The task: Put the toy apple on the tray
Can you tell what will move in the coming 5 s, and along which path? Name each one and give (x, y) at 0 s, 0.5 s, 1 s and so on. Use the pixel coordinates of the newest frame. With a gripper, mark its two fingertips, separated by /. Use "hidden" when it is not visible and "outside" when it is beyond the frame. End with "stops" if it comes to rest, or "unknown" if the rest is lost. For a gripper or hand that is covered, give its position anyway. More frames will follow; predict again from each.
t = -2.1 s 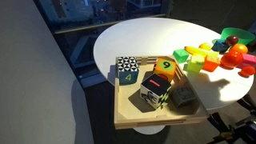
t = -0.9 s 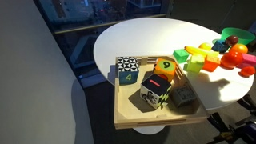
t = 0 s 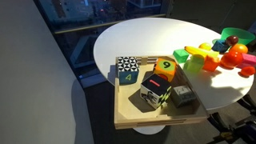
gripper: outside outside outside/(254, 45) outside/(246, 51) (249, 46)/(239, 53) (248, 46)/(239, 53) (243, 48)/(234, 55) (238, 52)/(231, 59) (237, 54)/(231, 61) (236, 55)/(231, 61) (238, 54)/(232, 59)

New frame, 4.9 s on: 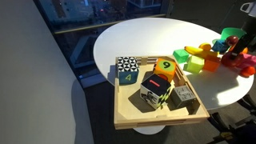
red toy apple: (232, 59) (230, 53) (223, 49) (210, 47) (196, 50) (184, 56) (178, 60) (172, 63) (168, 66) stops
orange number nine cube: (165, 71) (165, 71) (165, 71) (165, 71) (165, 71) (165, 71) (164, 73) (163, 75) stops
gripper: (238, 54)/(232, 59) (237, 49)/(230, 53) (230, 45)/(222, 49) (217, 41)/(208, 46) (203, 45)/(194, 50) (190, 51)/(181, 56) (181, 51)/(171, 56) (176, 56)/(167, 62) (179, 57)/(166, 64) (183, 51)/(170, 57) (194, 43)/(179, 48)

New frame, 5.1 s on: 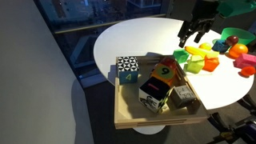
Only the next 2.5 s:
gripper: (195, 43)/(181, 47) (216, 39)/(200, 43) (243, 30)/(225, 35) outside/(251, 21) outside outside

